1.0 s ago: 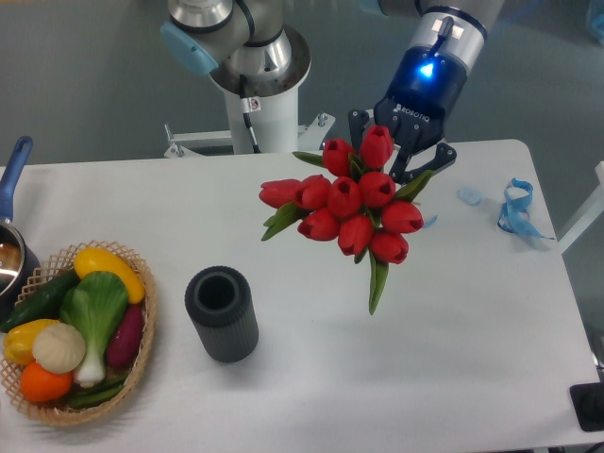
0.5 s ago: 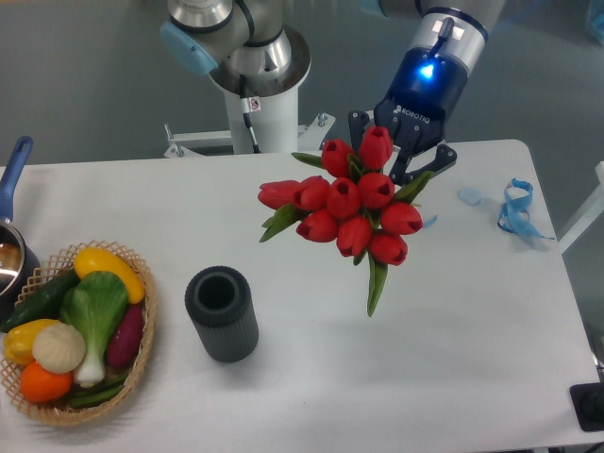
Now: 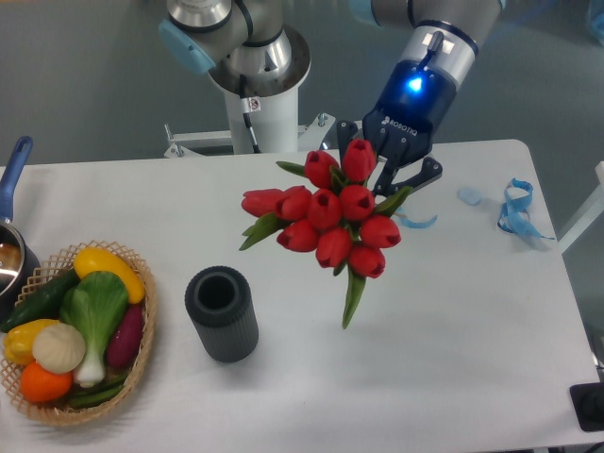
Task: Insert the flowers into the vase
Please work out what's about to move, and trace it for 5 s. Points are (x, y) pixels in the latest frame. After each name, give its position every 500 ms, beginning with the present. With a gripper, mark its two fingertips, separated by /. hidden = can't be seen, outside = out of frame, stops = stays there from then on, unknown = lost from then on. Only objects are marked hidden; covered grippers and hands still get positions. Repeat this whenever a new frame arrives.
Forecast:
red tulip bouquet: (328, 217) (281, 213) (224, 181) (176, 192) (164, 216) (161, 242) (168, 259) (172, 267) (176, 272) (181, 278) (187, 290)
gripper: (358, 219)/(351, 216) (316, 233)/(310, 228) (248, 218)/(243, 212) (200, 230)/(195, 223) (193, 245)/(188, 239) (190, 268)/(186, 262) (194, 280)/(190, 273) (198, 283)/(193, 275) (201, 288)/(194, 277) (209, 295)/(194, 271) (228, 304)/(197, 257)

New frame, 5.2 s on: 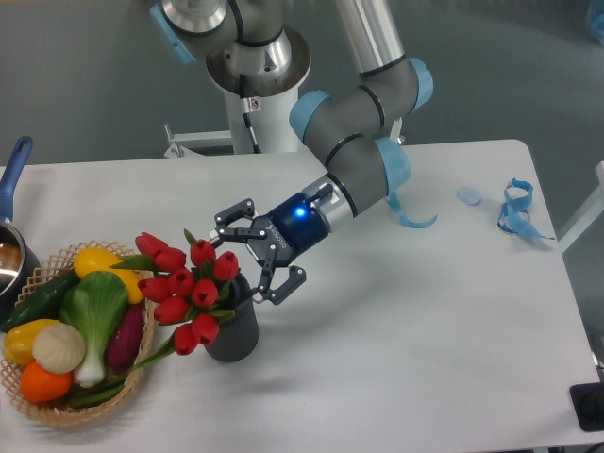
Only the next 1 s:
gripper: (234, 304)/(201, 255) (282, 271)/(242, 231) (443, 177)/(384, 166)

